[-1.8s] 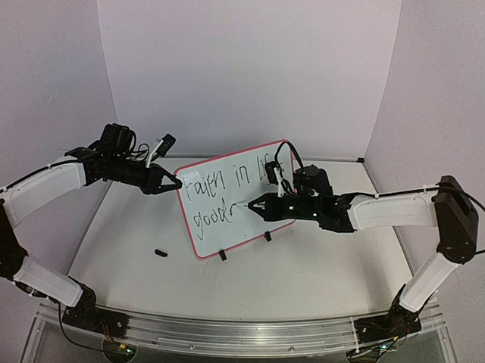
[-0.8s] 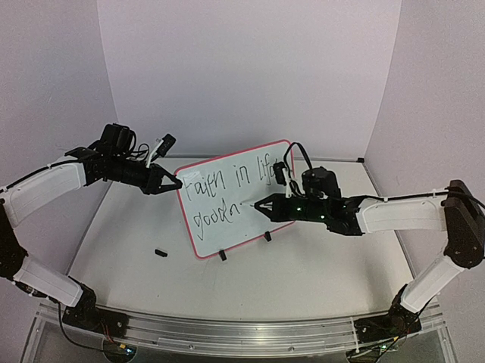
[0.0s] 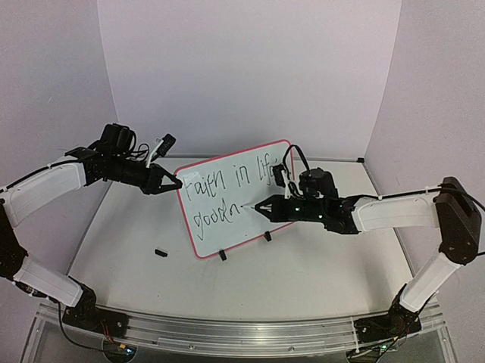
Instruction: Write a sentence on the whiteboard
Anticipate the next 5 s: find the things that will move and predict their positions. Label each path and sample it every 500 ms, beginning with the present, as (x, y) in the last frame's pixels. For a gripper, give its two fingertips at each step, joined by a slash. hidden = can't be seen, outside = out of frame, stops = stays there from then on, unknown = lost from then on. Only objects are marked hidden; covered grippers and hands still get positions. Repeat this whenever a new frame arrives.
white marker pen: (261, 208) (260, 202) (259, 202) (264, 207) (269, 203) (270, 199) (267, 198) (269, 204) (271, 208) (273, 204) (275, 197)
right gripper: (255, 209)/(255, 206) (254, 203)/(255, 200) (253, 203)/(254, 200) (258, 208)/(258, 205) (263, 203)/(264, 200) (264, 200)/(265, 197) (260, 200)/(261, 197) (263, 205)/(264, 202) (265, 209)/(266, 206) (267, 205)/(268, 202) (269, 198)/(270, 195)

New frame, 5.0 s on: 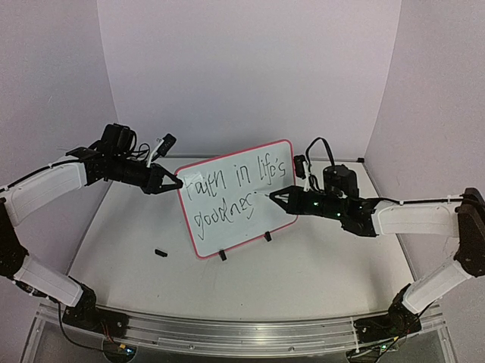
white marker pen: (275, 197) (276, 197) (276, 198) (277, 202) (277, 205) (275, 211) (282, 199) (283, 207) (284, 207) (291, 201) (297, 194)
left gripper: (182, 186)/(182, 182) (182, 186)/(182, 182) (182, 186)/(182, 182) (182, 186)/(182, 182) (182, 186)/(182, 182) (182, 186)/(182, 182) (182, 186)/(182, 182) (182, 186)/(182, 182) (182, 187)/(181, 183) (183, 192)/(179, 184) (179, 185)/(173, 177)
right gripper: (269, 197)/(270, 194) (270, 197)/(271, 194) (270, 199)/(270, 196) (271, 203)/(271, 200) (271, 206)/(272, 203) (268, 212)/(269, 209) (276, 200)/(277, 197) (277, 207)/(278, 204) (278, 208)/(279, 205) (285, 202)/(286, 199) (291, 195)/(292, 192)

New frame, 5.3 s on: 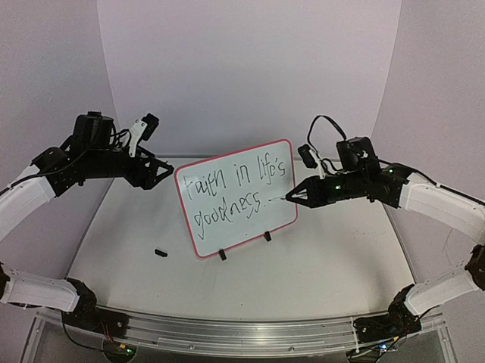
white marker pen: (290, 197) (286, 211) (291, 219) (294, 221) (295, 221) (294, 222) (294, 222) (294, 223) (295, 224) stops
black marker cap: (161, 253) (161, 253) (161, 253) (161, 253) (161, 253) (161, 253) (160, 258) (161, 262) hidden hidden (153, 191)
left gripper: (173, 170)/(167, 163) (228, 210)/(214, 185) (182, 218)/(176, 212) (171, 232)/(167, 220) (169, 241)/(165, 227) (171, 247)/(167, 232) (169, 254)/(164, 238) (166, 264)/(162, 249) (163, 266)/(163, 257) (159, 238)/(159, 231) (155, 205)/(153, 200)
right gripper: (286, 199)/(286, 195) (283, 213)/(283, 209) (289, 221)/(289, 217) (291, 223)/(291, 219) (292, 223)/(292, 219) stops

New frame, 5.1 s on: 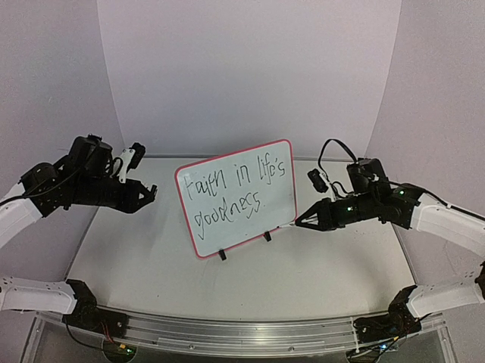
white marker pen: (299, 222) (294, 222) (286, 235) (280, 237) (277, 238) (276, 238) (276, 237) (277, 236) (277, 238) (276, 240) (275, 241)
black marker cap: (153, 191) (199, 211) (233, 244) (240, 254) (245, 258) stops
left gripper: (154, 199)/(152, 194) (197, 219)/(196, 214) (229, 250)/(229, 246) (235, 260)/(236, 256) (240, 264)/(241, 260) stops
right gripper: (296, 225)/(296, 221) (292, 224)/(292, 220) (287, 237)/(285, 232) (281, 239)/(279, 234) (277, 240)/(275, 236) (276, 240)/(275, 236) (276, 240)/(275, 235) (278, 238)/(276, 233) (277, 240)/(275, 236) (276, 242)/(274, 238) (275, 244)/(273, 240)

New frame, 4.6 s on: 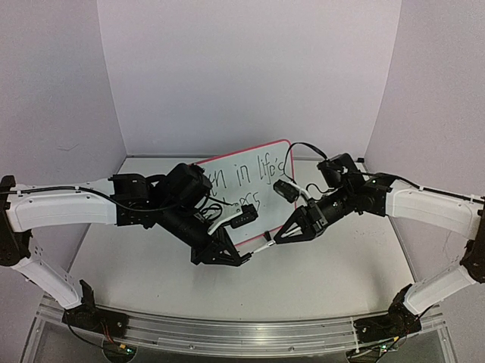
white marker pen: (276, 240) (274, 242) (273, 244) (271, 246) (268, 247) (265, 249) (261, 250) (263, 250) (283, 245) (301, 246) (306, 249)
black marker cap: (246, 257) (246, 257) (246, 258) (247, 259) (247, 259) (246, 260) (243, 262) (245, 260) (269, 252) (287, 251) (289, 252)
left gripper: (239, 265)/(241, 260) (239, 265)/(241, 260) (240, 265)/(242, 261) (241, 266)/(243, 262) (242, 266)/(244, 262) (241, 267)/(242, 262) (238, 269)/(239, 264) (241, 249)/(239, 240) (227, 213)/(218, 199) (202, 162)/(194, 152) (177, 153)/(170, 146)
right gripper: (276, 243)/(274, 238) (274, 245)/(273, 240) (274, 246)/(272, 242) (270, 248)/(269, 244) (266, 251)/(264, 247) (262, 253)/(259, 249) (258, 255)/(255, 250) (260, 253)/(258, 249) (282, 247)/(280, 243) (309, 248)/(299, 243) (330, 240)/(318, 233)

